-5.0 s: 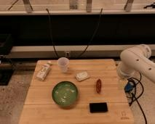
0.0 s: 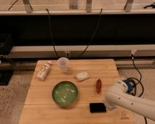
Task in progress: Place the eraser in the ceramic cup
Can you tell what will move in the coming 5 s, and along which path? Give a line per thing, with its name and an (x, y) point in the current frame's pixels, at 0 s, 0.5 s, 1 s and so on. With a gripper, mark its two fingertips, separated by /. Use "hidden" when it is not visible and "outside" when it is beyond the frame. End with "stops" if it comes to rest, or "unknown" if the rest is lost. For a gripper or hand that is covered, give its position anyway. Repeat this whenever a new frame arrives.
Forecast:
robot's right gripper: (108, 113)/(103, 104) (107, 110)/(106, 108) (107, 111)/(105, 108) (107, 112)/(106, 109) (108, 113)/(105, 109) (108, 113)/(105, 108) (108, 113)/(105, 108) (108, 113)/(105, 108) (108, 113)/(105, 109) (110, 118)/(104, 105) (111, 121)/(102, 102)

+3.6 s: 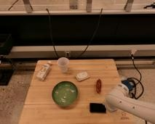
black rectangular eraser: (99, 108) (99, 108) (99, 109) (99, 111) (99, 111) (99, 111) (100, 111) (100, 111) (100, 112) stops
robot's right gripper: (108, 113)/(105, 108) (108, 114)/(105, 108) (110, 119)/(103, 104) (111, 121)/(102, 102) (111, 122)/(102, 103) outside/(98, 106) (104, 122)/(97, 109) (101, 116)/(99, 114) stops

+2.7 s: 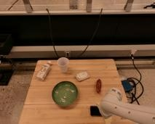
black rectangular eraser: (99, 111) (100, 111) (100, 111) (100, 112) (101, 112) (101, 112) (101, 113) (102, 113) (102, 113) stops
robot's right gripper: outside/(97, 106) (102, 120)/(98, 111) (100, 116)/(100, 114) (101, 116)/(99, 114) (101, 116)/(100, 113) (101, 116)/(100, 113) (101, 115)/(100, 113) stops

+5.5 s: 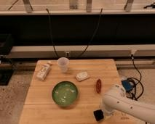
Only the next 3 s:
robot's right gripper: (102, 115)/(102, 113) (103, 115)/(102, 113) (103, 115)/(102, 114) (103, 115)/(102, 113) (104, 115)/(103, 114) (104, 115)/(103, 114) (102, 110)/(102, 109)

